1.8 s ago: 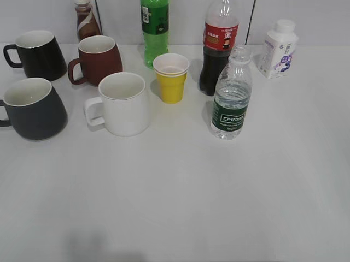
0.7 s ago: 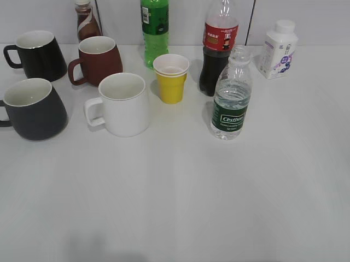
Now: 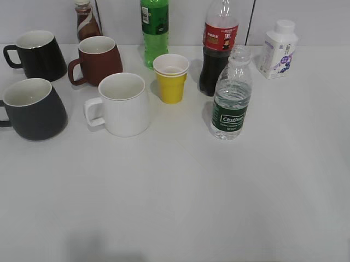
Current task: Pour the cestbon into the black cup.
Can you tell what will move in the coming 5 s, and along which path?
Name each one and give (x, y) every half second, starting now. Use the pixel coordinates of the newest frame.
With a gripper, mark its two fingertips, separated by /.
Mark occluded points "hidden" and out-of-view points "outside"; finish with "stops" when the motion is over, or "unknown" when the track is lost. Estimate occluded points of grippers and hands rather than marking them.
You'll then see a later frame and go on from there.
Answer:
dark gray mug: (33, 109) (33, 109) (33, 109) (33, 109) (33, 109) (33, 109) (33, 110) (28, 98) (23, 82) (27, 81) (34, 86)
robot's left gripper: outside outside outside outside outside outside/(5, 111) (1, 103)/(4, 104) outside outside outside outside
robot's right gripper: outside outside outside (314, 49)/outside (315, 48)/outside (315, 47)/outside (310, 53)/(349, 44) (312, 49)/outside (271, 100)/(304, 85) (225, 124)/(250, 113) (214, 108)/(234, 100)

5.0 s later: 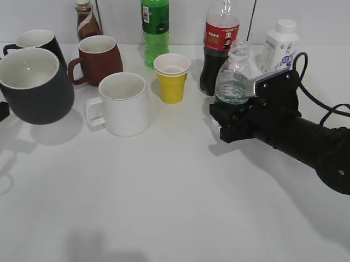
dark gray mug: (35, 86) (99, 120) (117, 130) (123, 133) (123, 131) (123, 130) (124, 131) (125, 133) (125, 132) (92, 104) (56, 83)
Cestbon water bottle: (232, 92) (210, 64) (196, 54) (190, 49) (189, 50) (187, 48) (182, 49) (178, 50) (177, 44) (209, 50) (240, 58)
robot's left gripper: outside (68, 96)/(71, 98) (87, 100)/(90, 102) (96, 105)/(99, 107) (95, 104)/(97, 106) (95, 104)/(98, 105) (97, 106)/(99, 108) (97, 106)/(100, 108) (98, 107)/(100, 108) (84, 88)/(86, 89) (6, 68)/(9, 68)
robot's right gripper: (214, 108)/(233, 100) (209, 86)/(225, 64) (188, 79)/(195, 48) (196, 61)/(200, 29) (195, 59)/(195, 27) (191, 54)/(190, 22) (186, 54)/(184, 21) (187, 50)/(183, 19) (188, 48)/(190, 15) (183, 54)/(205, 38) (225, 88)/(247, 80)

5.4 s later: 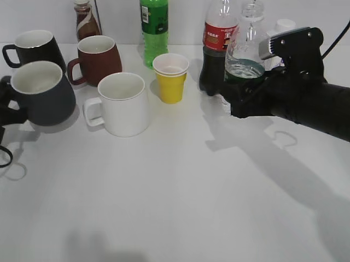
dark gray mug: (42, 93) (48, 105) stops
Cestbon water bottle: (244, 61) (244, 60) (244, 57) (239, 71) (236, 86) (233, 94) (230, 95) stops
robot's left gripper: (5, 87)/(8, 87) (13, 101)/(16, 102) (8, 100)/(17, 100) outside/(10, 108) outside/(8, 101) outside outside outside stops
robot's right gripper: (225, 87)/(247, 79) (224, 86)/(247, 78) (224, 83)/(246, 75) (222, 91)/(243, 84) (217, 110)/(237, 102) (213, 103)/(239, 92) (254, 54)/(289, 37) outside outside stops

